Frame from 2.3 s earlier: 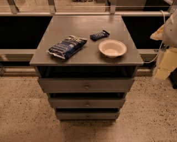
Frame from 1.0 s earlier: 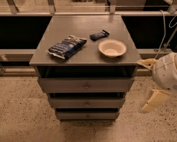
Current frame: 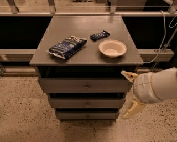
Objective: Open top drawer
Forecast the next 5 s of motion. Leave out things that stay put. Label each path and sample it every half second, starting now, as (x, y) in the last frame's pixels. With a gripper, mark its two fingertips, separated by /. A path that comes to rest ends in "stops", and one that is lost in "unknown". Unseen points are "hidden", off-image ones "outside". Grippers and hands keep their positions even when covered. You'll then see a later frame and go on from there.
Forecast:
grey top drawer: (87, 68) (87, 68) (87, 68) (87, 68) (87, 68) (87, 68) (87, 68) (87, 68) (87, 69) (87, 70) (87, 73)
white robot gripper with yellow fingers: (121, 72)/(123, 118) (110, 75)/(111, 119) (110, 75)/(111, 118) (112, 77)/(116, 116) (114, 80)/(119, 115) (114, 75)/(119, 108) (112, 71)/(117, 102) (112, 73)/(116, 99) (111, 75)/(114, 97) (111, 78)/(113, 97) (112, 82)/(114, 102)

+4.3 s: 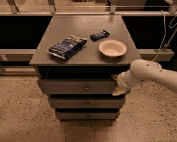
grey top drawer: (87, 69) (87, 72) (87, 74) (87, 75) (87, 75) (87, 75) (87, 75) (87, 75) (87, 76) (87, 82) (87, 85)
white robot gripper with yellow fingers: (111, 76)/(113, 95) (112, 81)/(114, 100) (113, 88)/(116, 109) (115, 94)/(119, 118) (116, 96)/(121, 122) (112, 90)/(117, 115) (109, 85)/(113, 107) (107, 86)/(111, 106) (107, 87)/(112, 110) (109, 95)/(114, 118) (110, 96)/(115, 117)

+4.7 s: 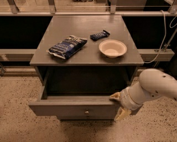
grey top drawer: (87, 84) (87, 85) (87, 87) (87, 88) (87, 88) (87, 88) (86, 89) (86, 92) (86, 94) stops
white robot gripper with yellow fingers: (110, 97)/(115, 120) (110, 96)/(115, 115) (111, 95)/(115, 111) (111, 94)/(113, 102) (107, 93)/(108, 95) (105, 100)/(106, 102) (104, 105)/(106, 107) (104, 108)/(106, 111) (104, 111)/(106, 113) (111, 103)/(113, 107) (118, 96)/(119, 100)

